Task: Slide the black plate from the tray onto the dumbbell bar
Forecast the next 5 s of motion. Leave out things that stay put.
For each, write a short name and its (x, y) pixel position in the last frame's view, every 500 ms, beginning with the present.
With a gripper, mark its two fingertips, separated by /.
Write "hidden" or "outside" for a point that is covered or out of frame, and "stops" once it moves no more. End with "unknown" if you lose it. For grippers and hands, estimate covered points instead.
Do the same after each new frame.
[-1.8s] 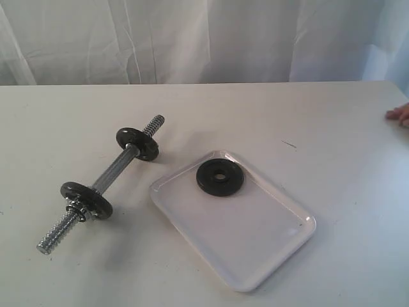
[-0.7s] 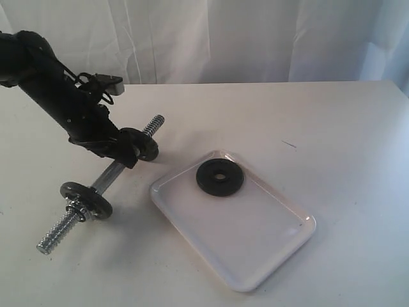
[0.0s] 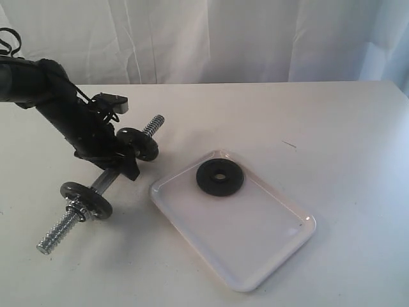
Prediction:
chrome dumbbell bar with plates: (105, 180) (105, 180) (105, 180) (107, 181) (103, 170) (99, 165) (73, 198) (58, 215) (56, 217) (56, 216) (56, 214)
robot's left gripper: (105, 165)/(137, 176) (121, 166)/(153, 178) (128, 169)/(146, 176) (134, 172)/(147, 177) (128, 160)/(142, 166) (121, 139)/(134, 146) (96, 176)/(111, 184) (80, 190)/(96, 199) (80, 189)/(96, 198) (80, 186)/(96, 195) (80, 184)/(97, 193)

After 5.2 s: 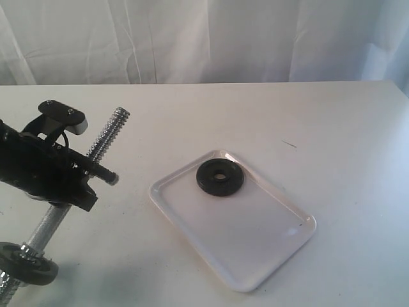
robot's right gripper: outside outside (359, 62)/(359, 62) (299, 39)/(299, 39) (222, 124)/(235, 116) (203, 159)/(238, 132) (194, 176)/(229, 148) (197, 181)/(233, 152) (194, 181)/(229, 152) (198, 196)/(232, 166) (198, 197)/(232, 168)

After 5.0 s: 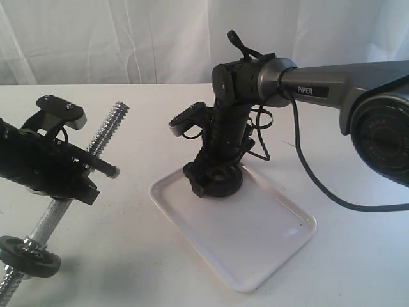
black weight plate: (220, 177) (220, 177) (219, 171) (218, 139) (203, 106) (185, 107) (179, 103) (175, 102) (172, 106) (169, 109) (165, 113)
chrome dumbbell bar with plates: (58, 207) (58, 207) (57, 207) (57, 209) (58, 211) (66, 210) (91, 200) (88, 200) (86, 201) (85, 201) (89, 198)
robot's left gripper: (81, 176)/(98, 185) (81, 176)/(98, 185) (81, 176)/(98, 185) (81, 178)/(97, 187) (83, 181)/(98, 192) (98, 181)/(112, 194) (118, 174)/(130, 188) (116, 174)/(128, 187) (114, 170)/(127, 183) (113, 174)/(125, 188) (114, 174)/(126, 188)
robot's right gripper: (198, 197)/(232, 168) (204, 196)/(236, 169) (196, 198)/(232, 177) (201, 128)/(241, 128) (178, 82)/(216, 99) (158, 89)/(196, 112) (145, 92)/(184, 112) (144, 92)/(184, 111) (138, 90)/(180, 108) (138, 102)/(177, 120) (138, 103)/(178, 119)

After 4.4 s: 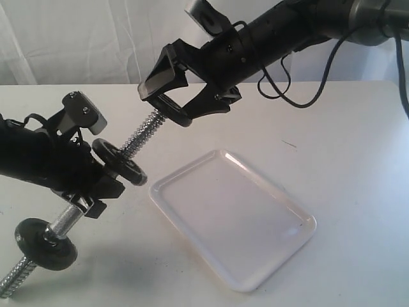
black weight plate: (169, 108) (166, 112) (162, 116) (160, 119) (161, 118) (151, 129) (135, 147) (131, 143) (125, 138) (120, 144) (111, 147)
chrome dumbbell bar with plates: (84, 201) (88, 199) (93, 196) (95, 194) (95, 194) (95, 195) (94, 196) (91, 192) (88, 187) (93, 200) (102, 205)
robot's left gripper: (113, 173)/(125, 187) (114, 174)/(126, 188) (121, 169)/(133, 182) (121, 168)/(134, 182) (121, 168)/(134, 182) (121, 168)/(134, 182) (121, 170)/(134, 184) (117, 165)/(130, 178) (111, 158)/(125, 170) (109, 170)/(126, 174) (108, 181)/(126, 177)
robot's right gripper: (137, 101)/(178, 119) (138, 102)/(178, 120) (132, 111)/(172, 128) (133, 112)/(171, 126) (133, 112)/(171, 126) (133, 110)/(172, 124) (127, 99)/(170, 116) (156, 127)/(201, 130) (207, 117)/(234, 110) (232, 115)/(232, 115) (232, 115)/(232, 115)

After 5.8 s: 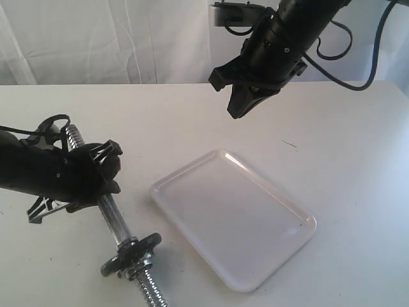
black weight plate: (90, 161) (86, 187) (87, 187) (88, 187) (100, 181) (104, 178) (100, 179) (93, 180) (81, 183) (71, 187) (67, 188)
chrome dumbbell bar with plates: (111, 212) (110, 226) (111, 227) (112, 227) (117, 224) (120, 221) (106, 224) (91, 227) (79, 230) (73, 233) (73, 233)
robot's left gripper: (103, 194)/(119, 181) (99, 223)/(113, 206) (100, 222)/(114, 205) (100, 225)/(117, 205) (106, 228)/(129, 198) (104, 213)/(118, 197) (102, 184)/(104, 182) (39, 222)/(42, 221) (26, 278)/(29, 276) (58, 270)/(61, 269) (58, 263)/(60, 262)

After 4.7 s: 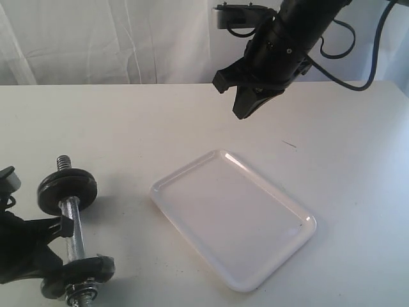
robot's left gripper: (58, 268)/(61, 267) (57, 263)/(60, 261) (54, 242)/(57, 241) (37, 168)/(40, 168) (19, 165)/(22, 166) outside outside outside outside stops
robot's right gripper: (238, 115)/(238, 115) (238, 115)/(238, 115) (238, 115)/(238, 115) (233, 102)/(233, 102) (290, 119)/(290, 119) (335, 191)/(335, 191) (335, 243)/(335, 243) (335, 243)/(335, 243) (335, 243)/(335, 243) (335, 244)/(335, 244) (341, 223)/(341, 223)

